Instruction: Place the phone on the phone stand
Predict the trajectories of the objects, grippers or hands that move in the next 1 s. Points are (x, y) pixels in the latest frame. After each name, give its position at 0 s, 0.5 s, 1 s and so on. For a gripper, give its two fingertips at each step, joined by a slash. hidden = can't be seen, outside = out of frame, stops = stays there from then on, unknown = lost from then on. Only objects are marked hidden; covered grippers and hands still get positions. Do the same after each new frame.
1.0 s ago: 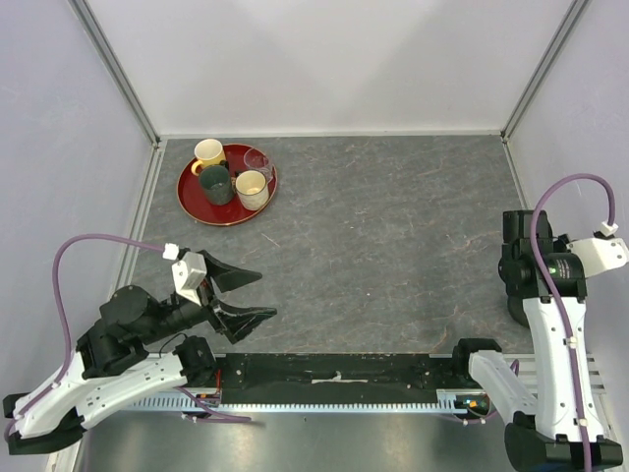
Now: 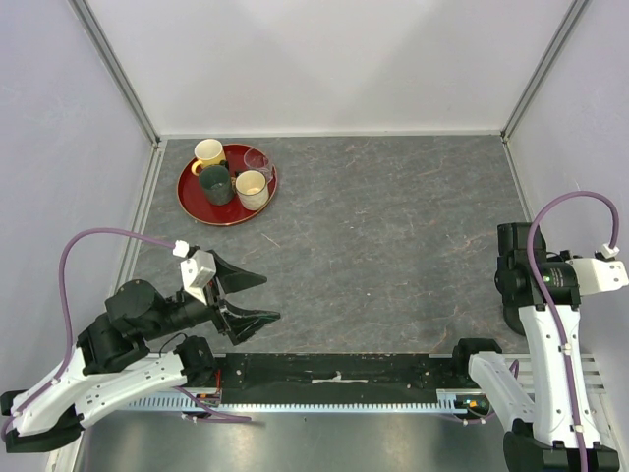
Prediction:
robot's right gripper: (557, 281)/(559, 288) (558, 264)/(569, 296) (559, 244)/(584, 284)

